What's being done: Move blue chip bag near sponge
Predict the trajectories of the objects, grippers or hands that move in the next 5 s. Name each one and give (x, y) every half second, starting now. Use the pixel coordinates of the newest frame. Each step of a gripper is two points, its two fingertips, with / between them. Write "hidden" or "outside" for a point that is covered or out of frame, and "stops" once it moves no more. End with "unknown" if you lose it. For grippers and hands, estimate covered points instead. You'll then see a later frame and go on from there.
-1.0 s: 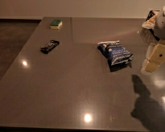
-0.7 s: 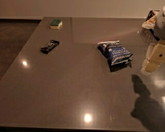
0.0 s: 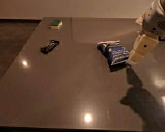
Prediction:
blue chip bag: (115, 53) (115, 53) (115, 53) (115, 53) (115, 53) (114, 53) (113, 53) (109, 51) (102, 43) (92, 34) (82, 28)
robot gripper: (130, 63)/(136, 21) (120, 57)/(130, 22) (109, 50)/(123, 23) (106, 48)/(122, 27) (105, 51)/(123, 35) (104, 53)/(122, 42) (105, 54)/(117, 47) (103, 51)/(110, 47) (97, 43)/(102, 39) (87, 34)/(91, 31) (78, 28)/(82, 24)

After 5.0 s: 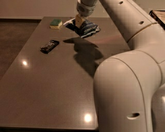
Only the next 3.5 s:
blue chip bag: (82, 28) (80, 23) (78, 21) (74, 21) (71, 21) (68, 22) (68, 23) (67, 25)
robot gripper: (78, 28)/(82, 24) (75, 23)/(80, 20) (74, 19)/(78, 17) (71, 20)/(75, 18) (68, 20)/(71, 18) (66, 21)/(69, 18) (64, 21)/(73, 18) (63, 22)/(76, 17)

